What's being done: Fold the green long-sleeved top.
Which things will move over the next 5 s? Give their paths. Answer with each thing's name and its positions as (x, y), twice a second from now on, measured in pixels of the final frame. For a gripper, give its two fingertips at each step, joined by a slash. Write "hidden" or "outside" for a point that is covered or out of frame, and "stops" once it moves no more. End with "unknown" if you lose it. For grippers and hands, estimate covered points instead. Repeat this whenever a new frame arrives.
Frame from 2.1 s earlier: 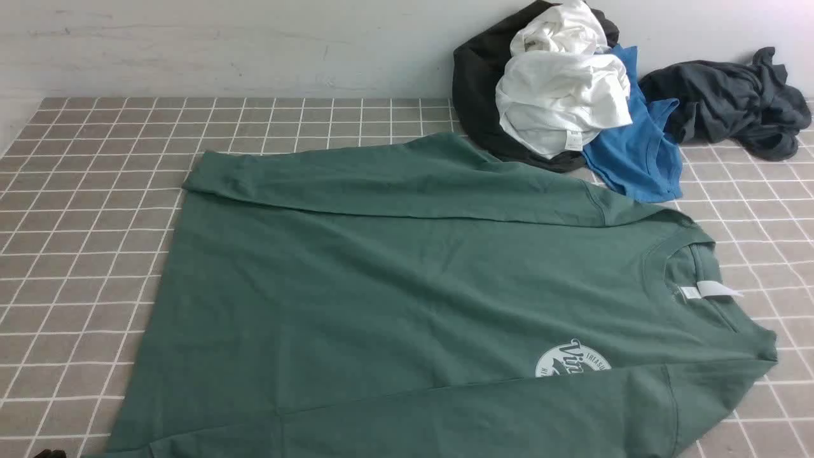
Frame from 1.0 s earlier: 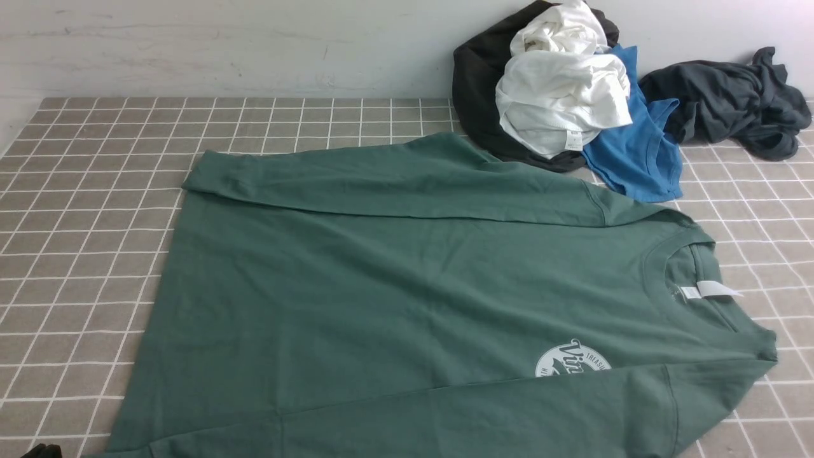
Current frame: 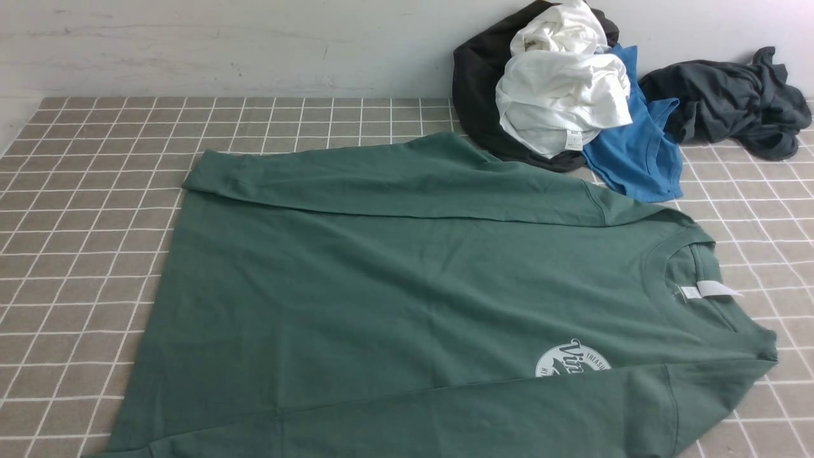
robot's left gripper: outside outside (47, 430)/(94, 432) (108, 452)/(124, 453) (113, 288)/(117, 288) (166, 234)/(178, 236) (165, 181)/(205, 178) (188, 189)/(217, 181) (195, 155)/(196, 155) (184, 167)/(220, 166) (175, 186)/(206, 183)
robot's right gripper: outside outside outside outside (678, 455)/(679, 454) (678, 454)/(678, 454) (678, 454)/(678, 454) (681, 436)/(682, 436) stops

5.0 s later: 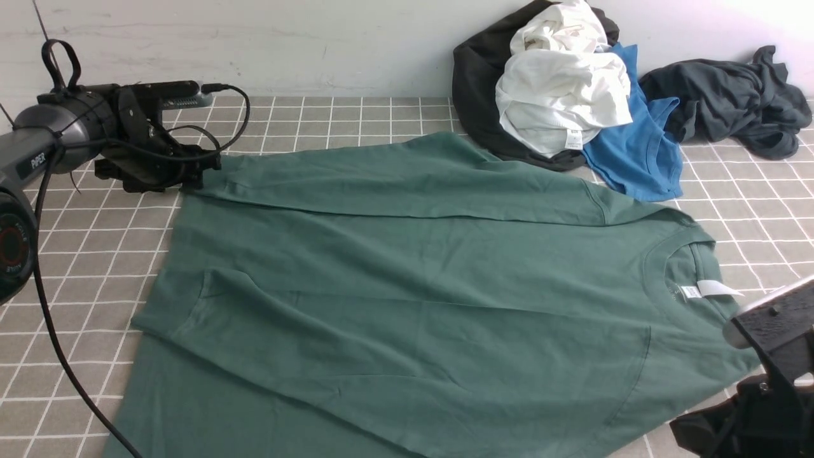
robot's left gripper: (175, 186)/(206, 183) (186, 168)/(187, 168) (170, 198)/(172, 198) (136, 306)/(143, 308) (132, 284)/(183, 320) outside outside (77, 430)/(78, 433) outside outside outside
robot's right gripper: (684, 433)/(685, 433) (684, 432)/(685, 432) (686, 440)/(686, 440) (683, 454)/(683, 454) outside outside outside (660, 409)/(662, 405) (632, 403)/(650, 366) (605, 392)/(617, 373) (599, 397)/(610, 378)

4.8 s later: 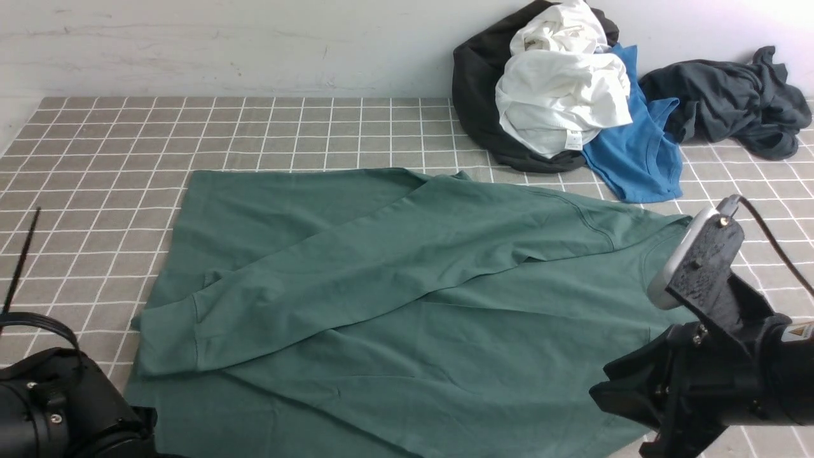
green long-sleeved top: (415, 322) (415, 322) (412, 323) (411, 323) (411, 323) (411, 323) (411, 323) (407, 325) (394, 330) (389, 329) (388, 302)
robot's left gripper: outside outside outside outside outside outside outside outside (1, 438)/(3, 439) (3, 433)/(4, 433) (29, 359)/(31, 359)
robot's right gripper: (599, 396)/(610, 377) (599, 404)/(609, 385) (609, 360)/(623, 329) (668, 426)/(660, 369) (593, 346)/(603, 330) (588, 357)/(591, 352) (587, 355)/(590, 350) (588, 334)/(591, 329) (655, 448)/(656, 408) (657, 436)/(658, 423) (682, 353)/(683, 352)

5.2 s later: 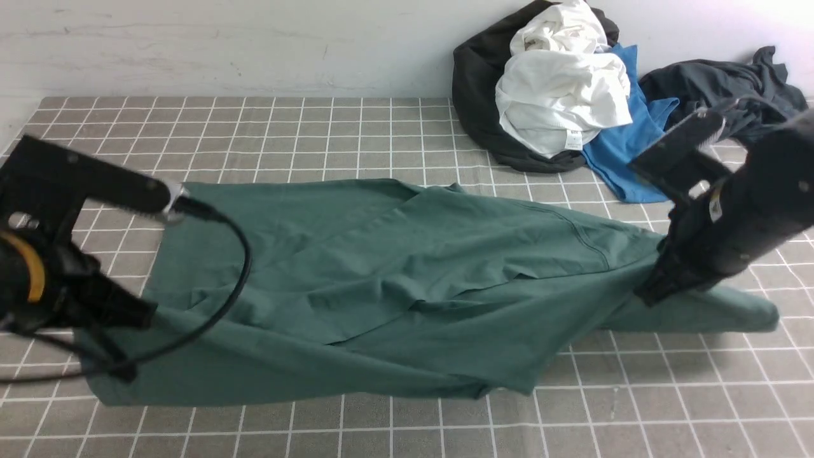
green long-sleeved top: (388, 290) (400, 290) (402, 289) (399, 281) (395, 279) (395, 281) (395, 281) (382, 256) (382, 244) (382, 237) (396, 241)
robot's left gripper: (76, 280)/(78, 281) (122, 181)/(124, 182) (192, 313)/(222, 329) (202, 316)/(204, 317) (134, 245)/(137, 245) (151, 303)/(180, 315) (146, 304)/(148, 305) (63, 116)/(65, 116) (142, 138)/(151, 138) (132, 107)/(166, 110) (153, 144)/(170, 146)
robot's right gripper: (673, 277)/(674, 276) (639, 197)/(640, 196) (619, 241)/(620, 240) (626, 250)/(628, 249) (634, 255)/(636, 254) (627, 257)/(628, 256) (639, 251)/(641, 250) (653, 187)/(654, 186) (593, 195)/(601, 187) (543, 143)/(556, 135) (435, 209)/(435, 209)

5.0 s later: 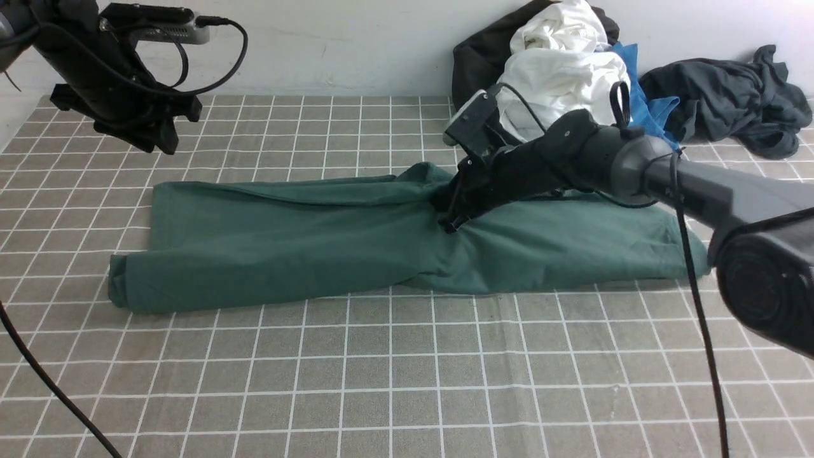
green long-sleeved top: (397, 242) (399, 234) (399, 234) (399, 234) (399, 234) (397, 234) (448, 231) (399, 240) (363, 246) stops
robot's left gripper: (158, 146)/(175, 147) (175, 158)/(192, 159) (184, 282)/(199, 284) (113, 205)/(130, 207) (119, 88)/(140, 92) (51, 232)/(75, 241) outside (17, 435)/(45, 440) (20, 438)/(48, 442) (20, 435)/(48, 439) (25, 433)/(53, 437)
robot's right gripper: (434, 204)/(434, 204) (489, 117)/(490, 116) (591, 232)/(591, 232) (680, 151)/(681, 151) (684, 258)/(721, 260) (676, 256)/(680, 257) (751, 142)/(755, 142) (342, 169)/(346, 168) (233, 200)/(249, 193) (243, 267)/(254, 261) (244, 1)/(244, 1)

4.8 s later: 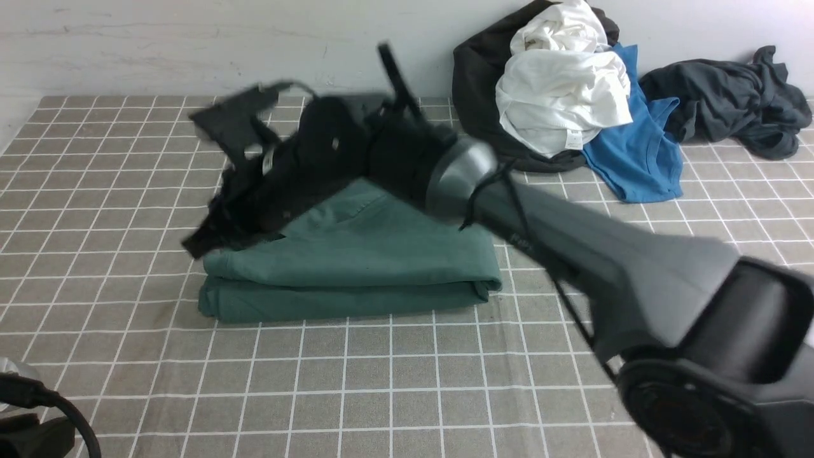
robot's left gripper: (35, 432)/(63, 436) (21, 433)/(49, 437) (22, 432)/(50, 437) (23, 432)/(51, 437) (23, 432)/(51, 437) (24, 433)/(52, 437) (24, 433)/(52, 437) (23, 432)/(51, 437) outside outside outside
robot's right gripper: (211, 238)/(212, 238) outside (744, 257)/(744, 257) (769, 365)/(769, 365) (779, 386)/(779, 386) outside outside stops

